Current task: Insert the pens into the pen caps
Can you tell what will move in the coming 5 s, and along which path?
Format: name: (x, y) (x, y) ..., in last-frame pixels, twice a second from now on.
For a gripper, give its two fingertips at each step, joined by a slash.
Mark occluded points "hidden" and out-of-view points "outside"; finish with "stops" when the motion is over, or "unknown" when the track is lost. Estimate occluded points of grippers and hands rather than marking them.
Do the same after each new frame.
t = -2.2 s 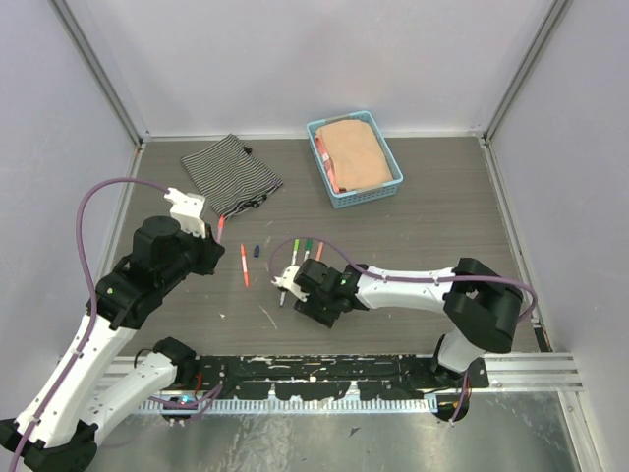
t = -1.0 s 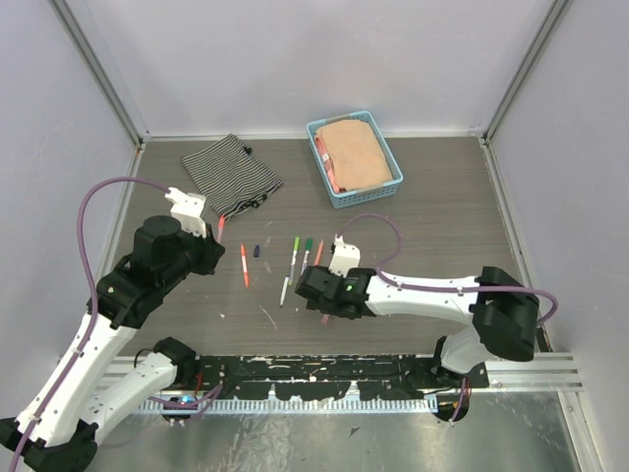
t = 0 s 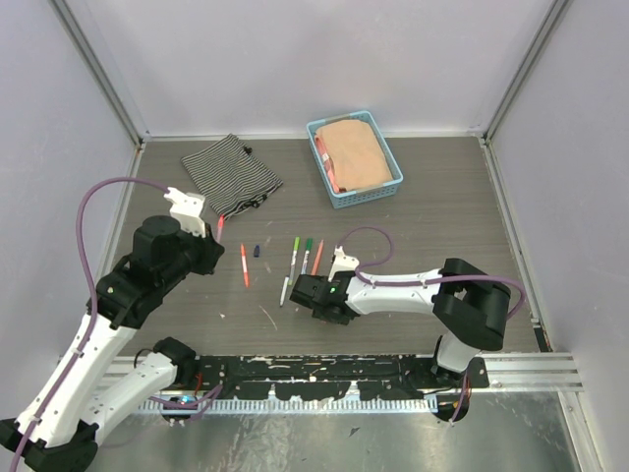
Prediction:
pink highlighter pen: (218, 238) (217, 239) (220, 238) (247, 237) (277, 236) (296, 237) (314, 238) (319, 238) (319, 238) (319, 236) (316, 232)
translucent pink pen cap: hidden hidden hidden hidden (337, 236) (337, 222) (337, 206) (336, 202) (333, 203) (327, 205) (322, 207)
robot's left gripper: (218, 246)/(221, 247) (217, 246)/(220, 247) (220, 246)/(223, 247) (235, 249)/(238, 250) (276, 244)/(279, 245) (314, 241)/(315, 243) (322, 245)/(324, 247) (323, 246)/(325, 248) (323, 246)/(325, 248) (322, 244)/(324, 245) (319, 240)/(321, 241)
robot's right gripper: (325, 312)/(338, 315) (324, 317)/(335, 318) (327, 316)/(332, 317) (331, 289)/(336, 289) (334, 242)/(338, 242) (337, 213)/(340, 213) (334, 203)/(338, 202) (333, 204)/(336, 202) (328, 205)/(331, 204) (324, 208)/(327, 207) (318, 210)/(321, 208)

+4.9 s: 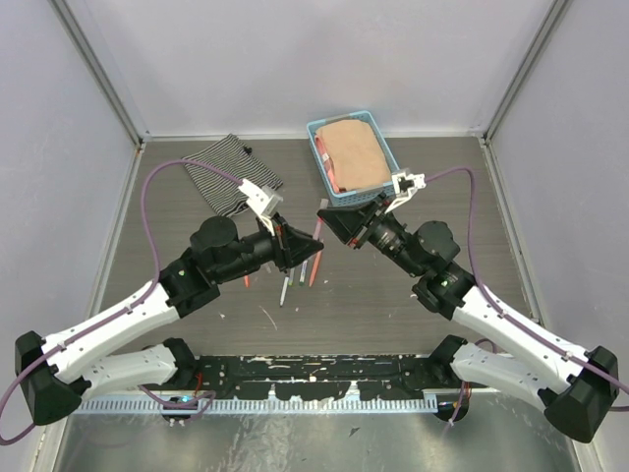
pink highlighter pen: (316, 233) (316, 227) (311, 233) (309, 239) (308, 243) (307, 246) (306, 255) (302, 272) (300, 273) (298, 270) (296, 268)
translucent pink pen cap: (322, 207) (320, 206) (318, 211) hidden hidden hidden hidden (308, 259) (307, 256) (307, 253) (306, 250)
robot's left gripper: (320, 240)/(321, 242) (318, 237)/(320, 239) (313, 243)/(314, 245) (312, 245)/(314, 247) (312, 246)/(313, 248) (312, 244)/(313, 246) (310, 253)/(312, 255) (309, 263)/(311, 264) (313, 260)/(314, 262) (312, 250)/(313, 252) (302, 263)/(303, 265)
robot's right gripper: (320, 210)/(323, 208) (314, 219)/(330, 208) (321, 195)/(342, 187) (311, 208)/(321, 203) (309, 209)/(313, 208) (304, 212)/(309, 210) (305, 225)/(309, 223) (300, 244)/(305, 243) (307, 247)/(312, 246) (318, 229)/(334, 224) (341, 231)/(367, 223)

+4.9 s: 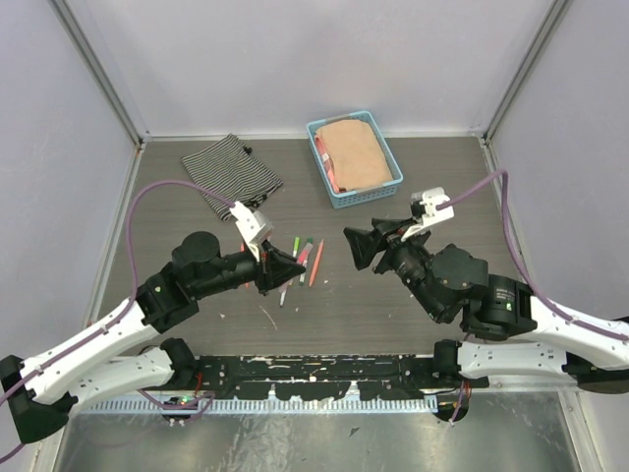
pink highlighter pen: (296, 267) (295, 269) (295, 267) (309, 264) (323, 262) (328, 263) stops
translucent pink pen cap: (307, 250) (305, 252) (305, 250) (318, 245) hidden hidden hidden hidden (332, 251) stops
robot's left gripper: (303, 264)/(304, 266) (302, 264)/(303, 266) (302, 264)/(304, 266) (310, 258)/(312, 259) (326, 258)/(328, 259) (326, 257)/(329, 257) (328, 260)/(330, 260) (326, 259)/(335, 260) (331, 247)/(345, 250) (304, 226)/(321, 230) (232, 254)/(250, 253)
robot's right gripper: (343, 228)/(369, 220) (311, 245)/(335, 241) (308, 236)/(329, 236) (361, 206)/(385, 211) (385, 227)/(408, 233) (392, 235)/(416, 241) (392, 235)/(416, 241) (390, 236)/(414, 242) (390, 238)/(414, 243) (387, 239)/(412, 244) (371, 241)/(396, 245)

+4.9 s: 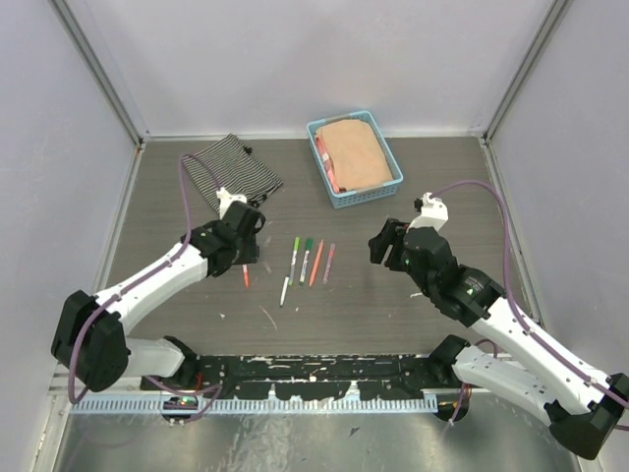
orange and white pen: (244, 265) (244, 265) (244, 265) (244, 265) (259, 263) (280, 259) (300, 255) (301, 255) (302, 255) (296, 252) (266, 242)
robot's left gripper: (231, 254)/(250, 253) (239, 266)/(253, 265) (242, 268)/(252, 267) (245, 267)/(247, 267) (245, 247)/(246, 247) (284, 252)/(284, 252) (299, 258)/(300, 259) (298, 256)/(305, 260) (302, 257)/(308, 261) (303, 259)/(303, 259) (270, 248)/(270, 248)
robot's right gripper: (371, 241)/(396, 245) (369, 242)/(394, 245) (369, 242)/(394, 246) (369, 242)/(394, 245) (355, 240)/(379, 242) (313, 233)/(327, 234) (301, 240)/(312, 242) (301, 243)/(303, 243) (302, 241)/(304, 242) (302, 240)/(310, 241) (314, 227)/(329, 227)

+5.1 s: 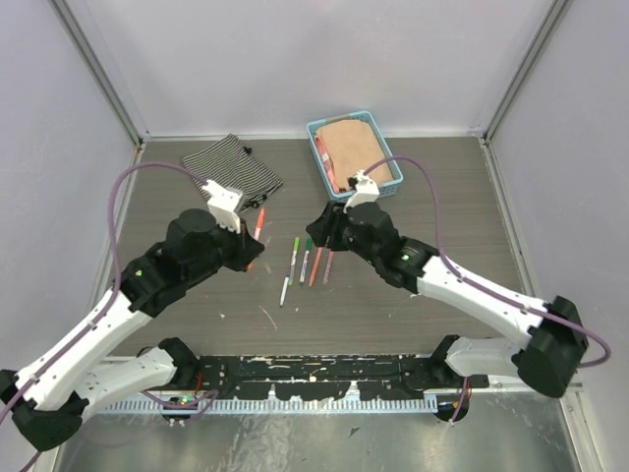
orange and white pen: (255, 238) (240, 244) (225, 250) (212, 255) (213, 255) (214, 255) (215, 255) (225, 253) (235, 251) (242, 250) (243, 250)
robot's left gripper: (260, 244)/(260, 244) (225, 251)/(225, 251) (219, 255)/(219, 255) (219, 257)/(219, 257) (219, 258)/(219, 258) (220, 258)/(220, 258) (221, 258)/(221, 258) (224, 259)/(224, 259) (238, 255)/(238, 255) (246, 255)/(246, 255) (246, 255)/(246, 255)
robot's right gripper: (308, 228)/(324, 228) (268, 231)/(286, 232) (261, 235)/(279, 237) (263, 238)/(275, 239) (266, 241)/(271, 241) (274, 250)/(277, 249) (276, 256)/(281, 254) (277, 257)/(280, 256) (307, 252)/(311, 251) (358, 310)/(361, 309) (357, 319)/(361, 319)

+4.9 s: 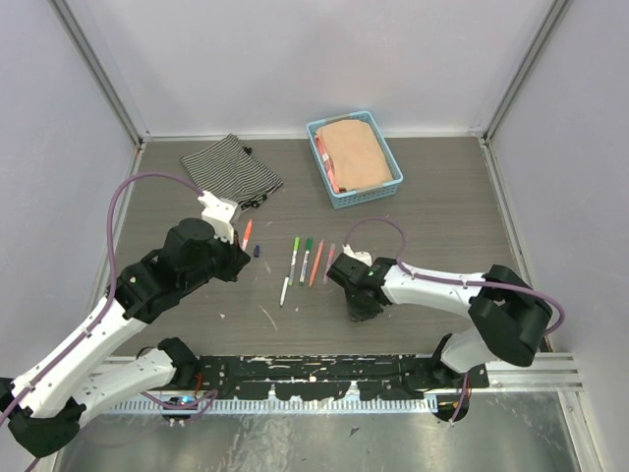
orange and white pen: (243, 250) (242, 250) (242, 250) (262, 242) (284, 234) (297, 238) (302, 242) stops
clear pen cap: hidden hidden hidden hidden (327, 216) (328, 201) (324, 196) (317, 198) stops
robot's left gripper: (246, 255)/(246, 255) (244, 255)/(244, 255) (245, 255)/(245, 255) (267, 249)/(267, 249) (292, 241)/(292, 241) (305, 245)/(305, 245) (311, 251)/(311, 251) stops
robot's right gripper: (357, 319)/(361, 318) (356, 320)/(362, 319) (357, 318)/(361, 318) (336, 269)/(340, 268) (324, 220)/(327, 219) (326, 198)/(329, 198) (319, 197)/(322, 197) (313, 200)/(316, 199) stops

